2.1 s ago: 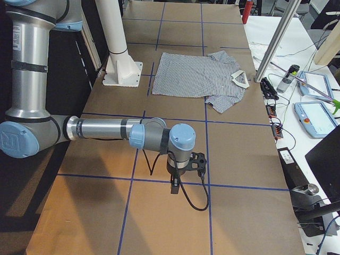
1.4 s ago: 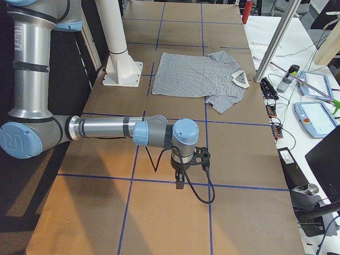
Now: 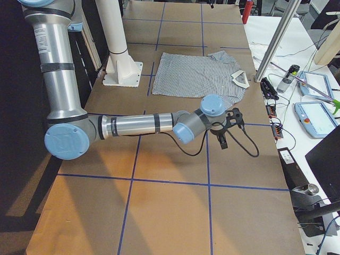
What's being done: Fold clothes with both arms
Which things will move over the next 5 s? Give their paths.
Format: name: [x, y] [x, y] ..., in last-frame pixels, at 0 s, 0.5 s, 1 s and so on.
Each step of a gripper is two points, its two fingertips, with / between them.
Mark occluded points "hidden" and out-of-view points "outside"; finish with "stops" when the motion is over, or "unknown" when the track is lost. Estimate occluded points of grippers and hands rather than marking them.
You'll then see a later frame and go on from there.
robot's left gripper: [218, 6]/[212, 10] [219, 13]/[213, 17] stops
robot's right gripper: [218, 129]/[223, 145] [227, 101]/[228, 113] [226, 101]/[226, 108] [225, 106]/[225, 112] [222, 108]/[222, 115] [222, 109]/[221, 115] [222, 112]/[222, 112] [223, 107]/[223, 107] [222, 86]/[222, 86] [223, 79]/[223, 79] [224, 77]/[224, 77]

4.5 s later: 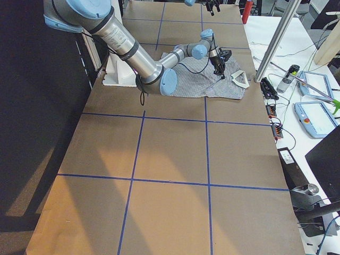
robot's left gripper: [218, 13]/[213, 17] [218, 13]/[213, 17] [218, 14]/[213, 17] [220, 20]/[214, 24] [220, 34]/[219, 38] [225, 41]/[225, 45] [226, 46]/[226, 49] [224, 48]/[224, 52] stops
robot's right gripper: [223, 79]/[223, 79] [224, 77]/[224, 77] [225, 73]/[222, 78] [229, 71]/[227, 79] [233, 81]/[233, 90] [232, 86]/[232, 95] [231, 87]/[232, 97] [231, 88]/[232, 98] stops

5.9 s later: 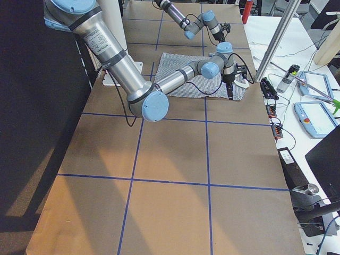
robot's left gripper: [226, 52]/[226, 52] [224, 60]/[224, 61] [222, 66]/[222, 67] [219, 61]/[219, 66] [207, 49]/[204, 54] [190, 40]/[188, 45] [172, 45]/[171, 49] [166, 51]/[166, 53] [166, 53]/[166, 55] stops
robot's right gripper: [230, 90]/[231, 100] [230, 91]/[231, 100] [230, 91]/[231, 100] [226, 85]/[226, 94] [199, 68]/[197, 79] [165, 70]/[163, 79] [158, 76]/[154, 85] stops

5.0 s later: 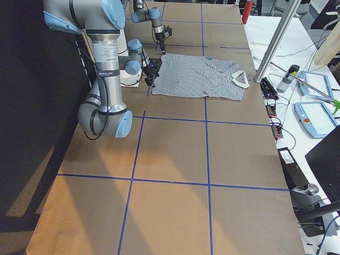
striped polo shirt: [199, 78] [199, 78] [199, 78] [199, 78] [199, 77] [198, 77] [197, 76] [188, 72] [189, 73] [194, 74] [198, 76]
robot's left gripper: [165, 54]/[165, 55] [164, 55]/[164, 55] [164, 55]/[164, 55] [164, 55]/[164, 56] [164, 56]/[164, 56] [164, 56]/[164, 56] [163, 52]/[163, 52] [154, 34]/[154, 34] [156, 34]/[156, 34] [179, 34]/[179, 34] [199, 36]/[199, 36]
robot's right gripper: [158, 77]/[155, 87] [158, 78]/[154, 88] [158, 84]/[154, 92] [157, 89]/[154, 95] [156, 90]/[153, 95] [154, 93]/[154, 93] [154, 87]/[154, 88] [146, 71]/[145, 71] [148, 68]/[148, 68] [171, 70]/[171, 70] [194, 76]/[194, 77]

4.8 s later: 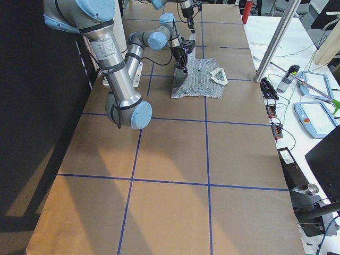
striped polo shirt: [197, 75] [199, 76] [201, 76] [201, 77] [201, 77] [201, 77] [201, 77] [201, 77] [201, 77] [204, 75] [208, 70]
robot's left gripper: [192, 34]/[192, 34] [208, 42]/[208, 42] [215, 51]/[215, 52] [214, 52]/[214, 53] [209, 46]/[207, 51] [195, 47]/[193, 51] [187, 51]/[186, 54] [184, 54]/[184, 56] [183, 56]/[182, 58] [181, 58]/[181, 58] [188, 53]/[188, 53]
robot's right gripper: [185, 73]/[185, 73] [206, 84]/[206, 84] [215, 94]/[215, 94] [215, 96]/[214, 97] [213, 88]/[211, 97] [207, 87]/[206, 97] stops

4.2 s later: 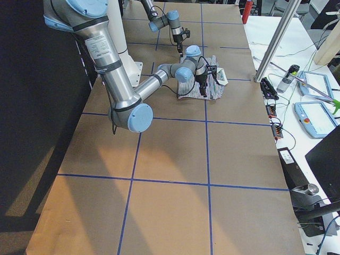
striped polo shirt: [201, 77] [205, 73] [210, 69] [213, 66] [215, 66] [217, 65] [217, 65] [217, 65] [216, 65] [215, 66] [213, 67]
robot's left gripper: [182, 57]/[182, 58] [182, 57]/[181, 57] [198, 49]/[198, 49] [224, 45]/[224, 45] [231, 41]/[230, 44] [230, 35]/[228, 42] stops
robot's right gripper: [206, 87]/[205, 97] [206, 87]/[205, 97] [206, 87]/[205, 97] [206, 88]/[205, 97] [206, 86]/[205, 96] [211, 79]/[208, 85] [209, 75]/[205, 81] [204, 77]/[201, 81] [203, 78]/[200, 82] [201, 81]/[201, 81] [197, 80]/[197, 81]

